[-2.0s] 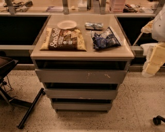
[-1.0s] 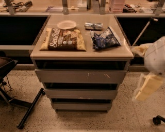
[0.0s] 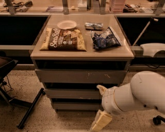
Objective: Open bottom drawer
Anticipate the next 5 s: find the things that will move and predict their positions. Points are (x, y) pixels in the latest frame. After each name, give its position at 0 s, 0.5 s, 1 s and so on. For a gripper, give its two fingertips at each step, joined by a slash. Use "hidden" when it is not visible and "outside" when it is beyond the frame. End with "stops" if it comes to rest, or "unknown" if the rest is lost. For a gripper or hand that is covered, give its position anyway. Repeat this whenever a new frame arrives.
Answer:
robot gripper: (97, 86)/(91, 131) (94, 94)/(88, 131) (90, 103)/(85, 131) (91, 109)/(85, 131) (92, 112)/(86, 131) (97, 108)/(89, 130) (107, 101)/(95, 126) (108, 99)/(95, 122) (108, 98)/(93, 120) (106, 103)/(90, 121) (105, 106)/(89, 124)

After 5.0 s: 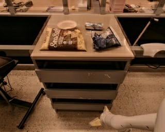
robot gripper: (105, 106)/(89, 124) (104, 107)/(88, 123) (103, 108)/(87, 123) (102, 105)/(87, 121) (98, 99)/(86, 117) (98, 99)/(86, 116) (98, 100)/(85, 115) (96, 97)/(83, 110) (95, 95)/(82, 108) (97, 96)/(85, 109) (98, 97)/(85, 109)

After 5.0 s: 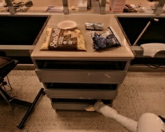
gray drawer: (82, 104) (82, 104) (82, 104) (81, 105) (81, 107) (82, 107) stops
robot gripper: (98, 97)/(85, 109) (96, 98)/(86, 107) (94, 99)/(87, 107) (92, 101)/(87, 108) (92, 104)/(87, 111) (92, 105)/(87, 112) (92, 105)/(87, 112) (92, 105)/(87, 112) (93, 105)/(87, 113) (93, 106)/(87, 113) (93, 107)/(88, 114)

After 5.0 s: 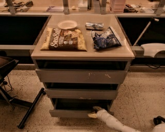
gray drawer: (82, 108) (82, 109) (82, 109) (81, 109) (81, 110) (81, 110) (81, 111) (81, 111) stops
robot gripper: (93, 107)/(88, 114) (93, 108)/(88, 115) (93, 108)/(88, 115) (93, 110)/(88, 116) (93, 111)/(88, 117) (92, 112)/(87, 118) (92, 113)/(87, 118) (91, 114)/(86, 119) (90, 116)/(86, 121) (91, 117)/(87, 121) (91, 118)/(89, 120)

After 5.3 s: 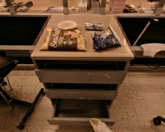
robot gripper: (92, 119)/(90, 120) (92, 119)/(90, 120) (92, 118)/(91, 120) (98, 115)/(87, 125) (102, 113)/(85, 129) (101, 110)/(86, 127) (99, 108)/(85, 126) (99, 107)/(85, 125) (100, 106)/(87, 122) (101, 105)/(88, 121) (100, 106)/(87, 122)

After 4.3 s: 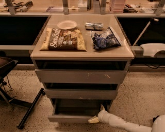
gray drawer: (81, 111) (81, 111) (81, 111) (81, 111) (81, 111) (81, 112) (81, 112) (81, 113) (81, 114) (81, 114) (81, 115)
robot gripper: (102, 105)/(88, 121) (101, 106)/(88, 122) (100, 107)/(87, 123) (97, 109)/(88, 120) (95, 111)/(88, 120) (93, 113)/(88, 121) (92, 114)/(87, 122) (92, 116)/(87, 124) (92, 118)/(87, 126) (92, 118)/(87, 126) (92, 120)/(87, 128)

